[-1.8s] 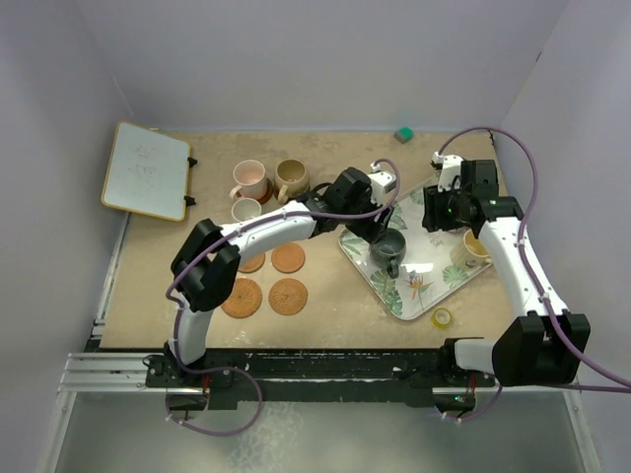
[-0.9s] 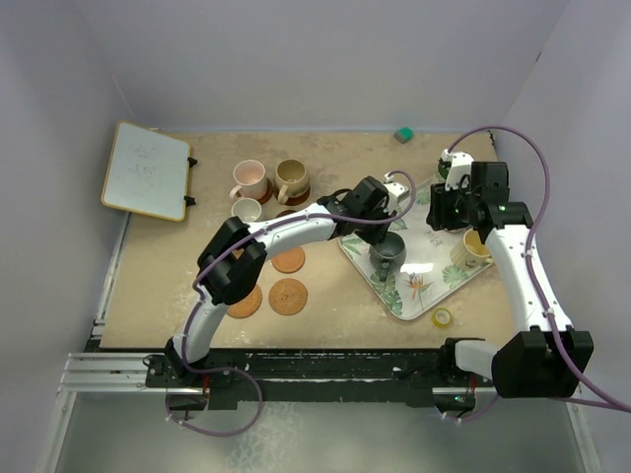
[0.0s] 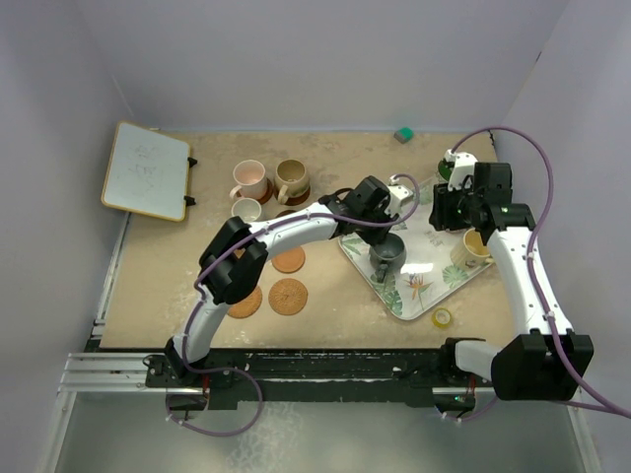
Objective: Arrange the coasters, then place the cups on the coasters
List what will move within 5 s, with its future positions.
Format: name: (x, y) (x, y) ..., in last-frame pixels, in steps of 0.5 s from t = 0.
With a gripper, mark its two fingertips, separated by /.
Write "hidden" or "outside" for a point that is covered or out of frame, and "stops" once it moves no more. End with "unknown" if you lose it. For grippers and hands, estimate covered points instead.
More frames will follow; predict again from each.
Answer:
grey-blue mug: (387, 253) (388, 255) (389, 255) (380, 250) (345, 229) (306, 219) (292, 219) stops
robot's left gripper: (381, 238)/(385, 242) (383, 240)/(388, 245) (381, 244)/(383, 246) (380, 242)/(381, 244) (346, 200)/(346, 203) (309, 205)/(310, 208) (292, 198)/(293, 201) stops

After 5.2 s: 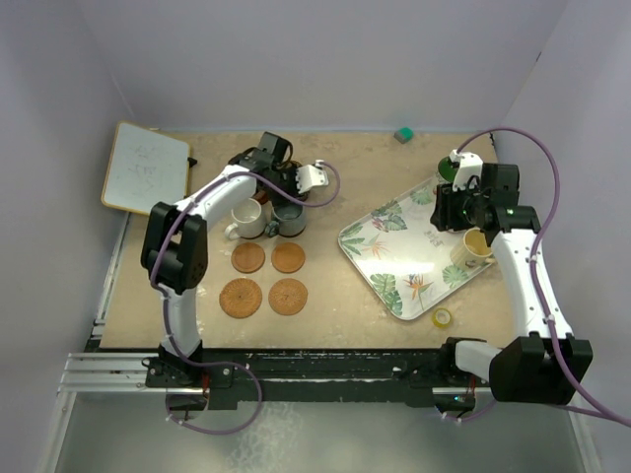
robot's left gripper: (291, 194)/(292, 203) (282, 167)/(289, 181) (252, 165)/(271, 189) (247, 172)/(268, 197) (250, 177)/(271, 202) (250, 180)/(271, 206) (250, 182)/(271, 207) stops
robot's right gripper: (432, 219)/(448, 216) (439, 219)/(456, 215) (442, 220)/(470, 212) (446, 226)/(479, 212) (448, 220)/(478, 205) (439, 189)/(464, 181) (428, 181)/(450, 173) (431, 188)/(451, 179) (452, 223)/(475, 211) (456, 250)/(473, 241) (457, 254)/(466, 250)

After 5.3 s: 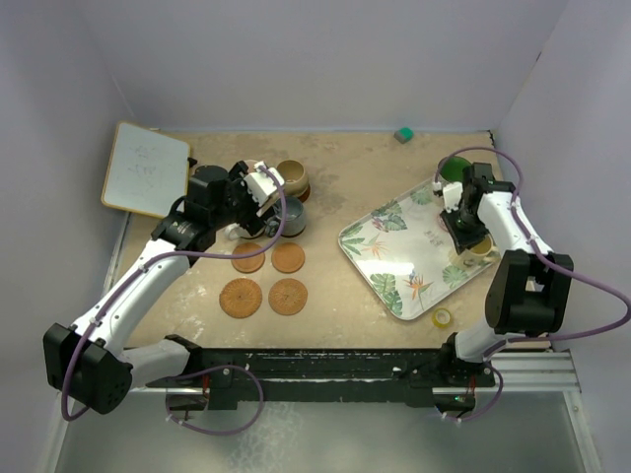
yellow mug: (472, 251) (458, 252) (431, 249) (403, 246) (395, 242) (394, 241) (394, 242) (394, 243) (389, 244) (387, 243) (385, 238)
robot's left gripper: (251, 185)/(271, 212) (250, 185)/(271, 211) (250, 184)/(269, 211) (249, 178)/(269, 205) (248, 177)/(269, 204) (246, 178)/(267, 205) (244, 177)/(266, 204) (243, 176)/(265, 203) (251, 180)/(271, 208) (266, 186)/(286, 210) (310, 196)/(331, 215)
robot's right gripper: (457, 252)/(462, 249) (446, 249)/(448, 248) (421, 245)/(422, 245) (386, 244)/(388, 243) (366, 238)/(381, 229) (375, 229)/(387, 210) (389, 224)/(395, 203) (387, 230)/(390, 214) (387, 233)/(389, 228) (395, 234)/(396, 233) (397, 223)/(399, 222)

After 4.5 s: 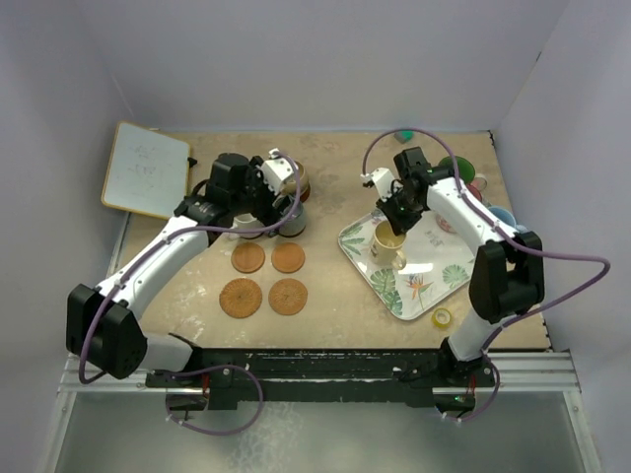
yellow mug: (386, 243) (385, 237) (385, 238) (386, 238) (387, 238) (388, 239) (386, 242) (380, 245) (357, 244) (295, 252) (251, 256)
robot's left gripper: (269, 187)/(289, 211) (311, 196)/(332, 214) (326, 205)/(350, 218) (337, 213)/(361, 224) (365, 215)/(388, 226) (377, 228)/(387, 233) (380, 229)/(383, 230) (377, 232)/(379, 234) (365, 221)/(366, 223) (298, 232)/(299, 235) (242, 239)/(244, 242)
robot's right gripper: (395, 232)/(397, 231) (397, 224)/(400, 223) (399, 231)/(401, 230) (396, 233)/(404, 231) (417, 215)/(430, 212) (436, 213)/(448, 213) (436, 214)/(448, 213) (440, 213)/(453, 212) (442, 211)/(457, 210) (433, 212)/(455, 209) (432, 213)/(457, 207)

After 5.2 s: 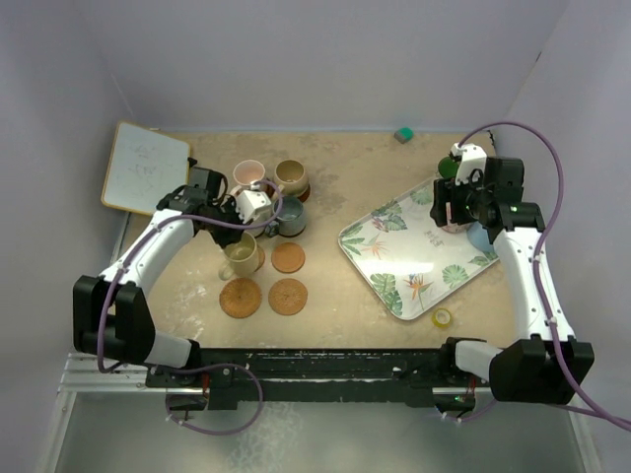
light blue mug: (492, 230) (492, 230) (492, 230) (492, 230) (492, 230) (492, 230) (492, 230) (492, 230) (492, 231) (488, 240) (467, 251)
robot's left gripper: (240, 238)/(241, 240) (243, 238)/(244, 240) (244, 238)/(245, 240) (245, 236)/(246, 238) (244, 228)/(246, 234) (240, 212)/(246, 225) (235, 198)/(251, 221) stops
robot's right gripper: (432, 212)/(458, 206) (431, 212)/(458, 206) (431, 213)/(458, 206) (430, 213)/(457, 206) (429, 213)/(457, 206) (438, 221)/(466, 212) (469, 230)/(497, 219) (476, 231)/(498, 218) (481, 236)/(495, 226) (480, 241)/(482, 240) (461, 253)/(462, 252)

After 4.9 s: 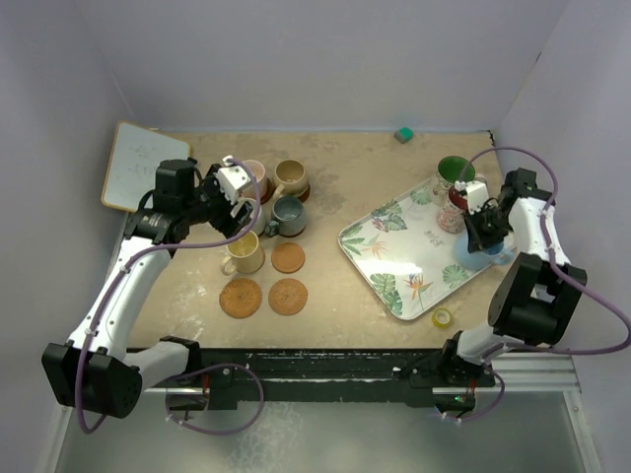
light blue mug: (479, 250) (437, 251) (420, 248) (419, 246) (419, 245) (418, 245) (418, 245) (409, 251) (403, 256) (402, 257) (393, 265)
robot's left gripper: (234, 196)/(252, 219) (230, 190)/(250, 213) (225, 186)/(247, 207) (225, 185)/(247, 206) (223, 186)/(245, 208) (220, 185)/(243, 207) (220, 186)/(243, 208) (221, 188)/(243, 210) (225, 191)/(246, 213) (238, 195)/(258, 218) (284, 201)/(302, 223)
robot's right gripper: (469, 249)/(471, 248) (429, 249)/(431, 248) (409, 246)/(411, 245) (400, 240)/(407, 237) (404, 220)/(419, 203) (414, 229)/(422, 208) (413, 234)/(417, 223) (413, 237)/(416, 233) (409, 244)/(418, 239) (410, 244)/(417, 240) (402, 256)/(410, 253)

